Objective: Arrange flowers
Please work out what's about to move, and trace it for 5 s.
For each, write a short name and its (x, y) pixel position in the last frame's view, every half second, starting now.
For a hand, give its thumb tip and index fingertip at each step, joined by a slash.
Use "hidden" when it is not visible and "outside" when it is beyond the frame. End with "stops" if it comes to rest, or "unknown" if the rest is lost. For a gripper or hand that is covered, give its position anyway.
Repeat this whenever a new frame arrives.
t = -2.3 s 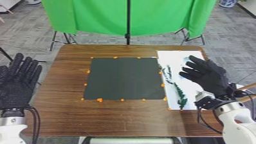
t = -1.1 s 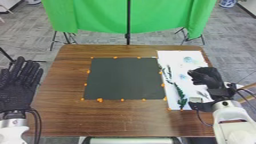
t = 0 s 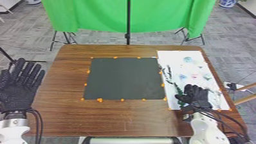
green fern sprig: (180, 96) (178, 95) (176, 96) (174, 96) (173, 95) (173, 96) (173, 96) (169, 90) (142, 79) (110, 84) (107, 87)
left hand: (5, 71)/(22, 59) (10, 71)/(25, 60) (11, 72)/(26, 61) (12, 71)/(27, 61) (12, 71)/(28, 61) (16, 73)/(31, 63) (13, 75)/(28, 65) (12, 75)/(27, 66) (12, 75)/(28, 65) (20, 72)/(34, 63) (25, 71)/(40, 63)
right hand: (176, 96)/(186, 86) (175, 95)/(182, 85) (173, 93)/(179, 83) (170, 88)/(178, 79) (171, 91)/(181, 80) (169, 97)/(177, 86) (168, 96)/(172, 85) (166, 88)/(171, 78) (138, 75)/(142, 65) (109, 78)/(112, 66) (104, 82)/(107, 70)

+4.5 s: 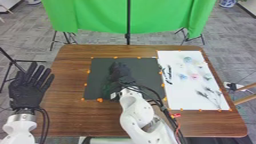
green fern sprig: (110, 84) (107, 87) (104, 90) stops
thin branching sprig: (209, 97) (209, 97) (209, 97) (209, 97) (209, 97) (209, 97) (209, 97) (209, 97) (209, 98) (202, 89) (166, 76)
left hand: (20, 72)/(34, 63) (25, 71)/(40, 63) (29, 71)/(43, 63) (24, 72)/(38, 63) (20, 74)/(33, 64) (18, 75)/(32, 65) (18, 75)/(32, 66) (20, 76)/(34, 68) (23, 77)/(37, 69) (25, 78)/(39, 70) (29, 77)/(43, 69)
right hand: (109, 78)/(112, 66) (104, 82)/(107, 70) (103, 83)/(106, 73) (113, 74)/(119, 64) (124, 65)/(132, 55) (179, 73)/(189, 65) (217, 86)/(229, 78) (215, 97)/(226, 87) (214, 101)/(222, 93) (207, 91)/(214, 85) (172, 79)/(179, 72)

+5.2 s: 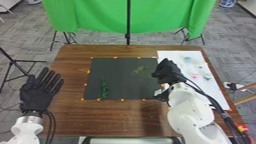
thin branching sprig: (146, 72) (120, 82) (118, 86) (117, 90) (118, 89) (118, 89) stops
left hand: (32, 76)/(46, 68) (41, 74)/(54, 68) (40, 75)/(54, 68) (40, 76)/(53, 69) (40, 75)/(53, 68) (40, 75)/(53, 68) (40, 75)/(53, 68) (41, 76)/(54, 69) (37, 77)/(50, 69) (35, 77)/(49, 70) (34, 79)/(48, 71)
right hand: (152, 75)/(158, 67) (125, 83)/(130, 74) (123, 83)/(129, 73) (121, 84)/(129, 73) (121, 90)/(127, 79) (122, 96)/(126, 84) (121, 100)/(125, 88) (120, 96)/(127, 84) (131, 81)/(143, 72) (138, 85)/(147, 73) (155, 75)/(165, 65)

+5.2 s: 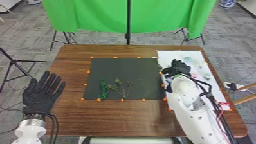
dark leafy sprig: (166, 74) (166, 74) (166, 74) (157, 75) (146, 82) (144, 86) (144, 87) (144, 88) (144, 88) (144, 88) hidden
left hand: (33, 79)/(47, 72) (34, 79)/(48, 72) (34, 80)/(48, 72) (34, 81)/(48, 73) (32, 81)/(46, 73) (30, 81)/(44, 73) (30, 81)/(44, 73) (30, 82)/(44, 74) (31, 80)/(45, 72) (33, 77)/(46, 69) (29, 78)/(42, 70)
right hand: (162, 72)/(173, 62) (159, 75)/(165, 65) (159, 74)/(163, 64) (152, 76)/(155, 65) (142, 83)/(144, 71) (143, 84)/(146, 71) (148, 79)/(152, 66) (154, 73)/(159, 61) (164, 79)/(170, 64) (176, 86)/(182, 69) (138, 77)/(139, 62)

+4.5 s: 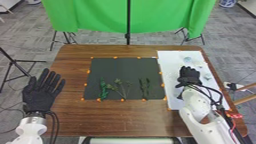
pale green flower: (208, 76) (208, 76) (208, 76) (208, 76) (208, 76) (208, 76) (208, 76) hidden hidden (217, 78) (217, 78)
left hand: (33, 77)/(46, 69) (29, 78)/(42, 70) (25, 78)/(39, 70) (22, 76)/(36, 67) (22, 76)/(35, 66) (24, 75)/(37, 66) (26, 76)/(38, 67) (24, 78)/(37, 70) (21, 81)/(35, 72) (23, 81)/(37, 73) (25, 81)/(39, 73)
right hand: (176, 86)/(182, 69) (138, 77)/(139, 62) (103, 70)/(100, 59) (86, 76)/(81, 69) (87, 84)/(81, 76) (88, 85)/(82, 77) (89, 81)/(88, 71) (129, 76)/(132, 65) (193, 72)/(199, 60) (189, 75)/(195, 61) (161, 73)/(165, 59)

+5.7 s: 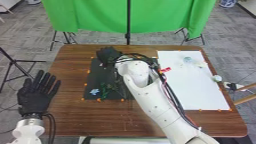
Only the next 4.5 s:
pink flower: (103, 65) (103, 69) (103, 73) stops
left hand: (28, 79)/(41, 71) (29, 77)/(42, 69) (30, 75)/(43, 67) (31, 75)/(44, 66) (32, 74)/(46, 67) (33, 76)/(46, 68) (34, 78)/(48, 70) (31, 80)/(44, 72) (30, 82)/(44, 74) (32, 82)/(45, 74)
right hand: (101, 66)/(98, 54) (101, 70)/(99, 58) (102, 75)/(100, 63) (104, 76)/(103, 63) (103, 75)/(102, 61) (102, 75)/(102, 61) (105, 72)/(106, 58) (159, 64)/(163, 51) (191, 65)/(197, 54) (213, 70)/(222, 60)

